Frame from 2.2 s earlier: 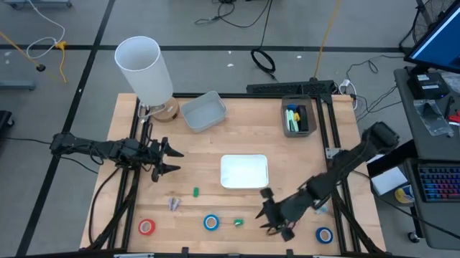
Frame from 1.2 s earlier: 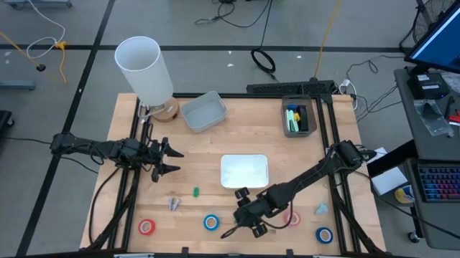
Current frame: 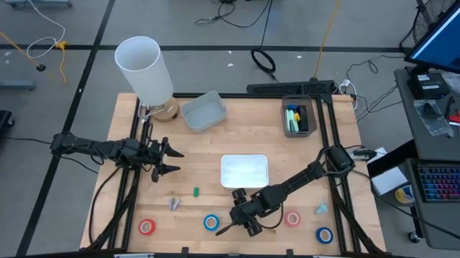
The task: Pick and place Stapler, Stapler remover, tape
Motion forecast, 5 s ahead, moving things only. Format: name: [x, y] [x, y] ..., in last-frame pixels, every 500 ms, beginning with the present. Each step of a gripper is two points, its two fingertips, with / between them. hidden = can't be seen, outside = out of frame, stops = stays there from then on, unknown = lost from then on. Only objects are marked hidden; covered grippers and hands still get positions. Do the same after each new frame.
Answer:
small green stapler: hidden hidden hidden [269, 150] [278, 127] [290, 99] [293, 108] [291, 109] [289, 109] stops
robot's right gripper: [239, 221]/[235, 211] [237, 220]/[234, 213] [236, 220]/[235, 218] [254, 179]/[254, 176] [282, 115]/[285, 112] [294, 97]/[296, 95] [297, 104]/[299, 103] [296, 109]/[298, 108] [294, 114]/[296, 113] [291, 114]/[295, 112] [289, 107]/[294, 105]

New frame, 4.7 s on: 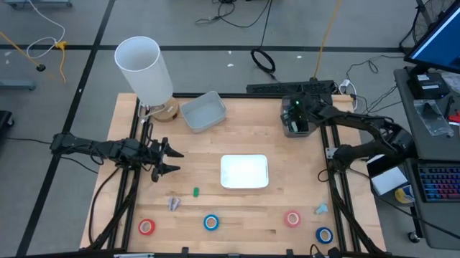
robot's left gripper: [184, 157]/[181, 169] [184, 156]/[181, 167] [183, 154]/[179, 166] [186, 160]/[185, 171] [191, 167]/[191, 179] [195, 172]/[198, 184] [188, 176]/[197, 183] [192, 181]/[201, 187] [192, 188]/[202, 193] [189, 195]/[199, 199] [189, 193]/[198, 198]
robot's right gripper: [289, 111]/[294, 109] [288, 109]/[292, 106] [277, 127]/[278, 124] [282, 139]/[282, 138] [286, 146]/[286, 146] [292, 145]/[292, 145] stops

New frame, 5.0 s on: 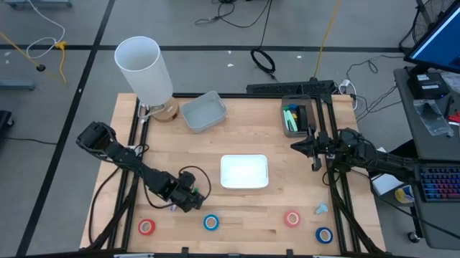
small green stapler: [196, 192] [196, 192] hidden hidden hidden hidden hidden hidden hidden [179, 118] [179, 118]
robot's left gripper: [189, 193]/[198, 198] [190, 190]/[199, 196] [191, 190]/[200, 195] [191, 190]/[201, 194] [188, 192]/[198, 196] [185, 195]/[196, 199] [188, 194]/[193, 196] [190, 192]/[193, 194] [191, 193]/[192, 193] [187, 192]/[188, 192] [186, 156]/[186, 156]

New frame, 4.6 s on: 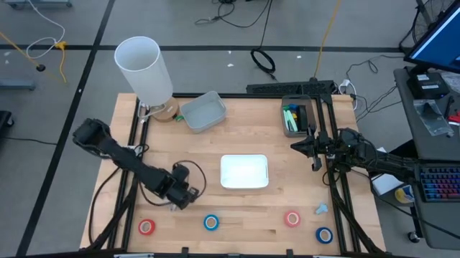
robot's left gripper: [186, 185]/[187, 185] [186, 150]/[186, 150] [182, 138]/[187, 140] [180, 132]/[190, 137] [180, 126]/[189, 131] [175, 125]/[182, 132] [178, 119]/[185, 125] [180, 119]/[187, 126] [180, 120]/[187, 126] [183, 115]/[191, 121] [181, 110]/[189, 115]

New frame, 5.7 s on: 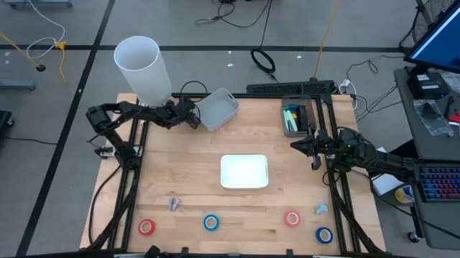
small green stapler: hidden hidden hidden [214, 145] [232, 150] [239, 158] [240, 162] [240, 166] [239, 169] stops
robot's left gripper: [185, 115]/[190, 118] [187, 124]/[189, 126] [191, 135]/[193, 137] [217, 147]/[219, 149] [234, 150]/[234, 152] [242, 161]/[243, 163] [243, 163]/[244, 165] [242, 169]/[242, 172] [242, 171]/[242, 174] stops
robot's right gripper: [291, 145]/[291, 144] [291, 145]/[291, 144] [291, 145]/[291, 144] [283, 157]/[283, 157] [264, 170]/[263, 165] [253, 174]/[250, 161] [239, 175]/[237, 161] stops

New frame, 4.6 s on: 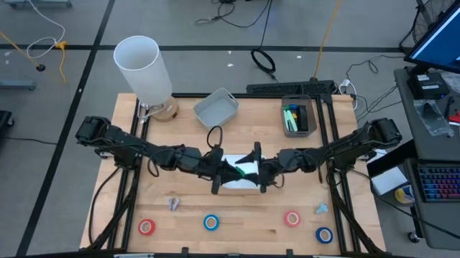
robot's right gripper: [237, 175]/[235, 162] [237, 174]/[236, 162] [237, 177]/[236, 163] [239, 184]/[237, 170] [238, 180]/[237, 167] [237, 178]/[236, 164] [237, 178]/[236, 165] [237, 177]/[236, 166] [237, 178]/[236, 171] stops

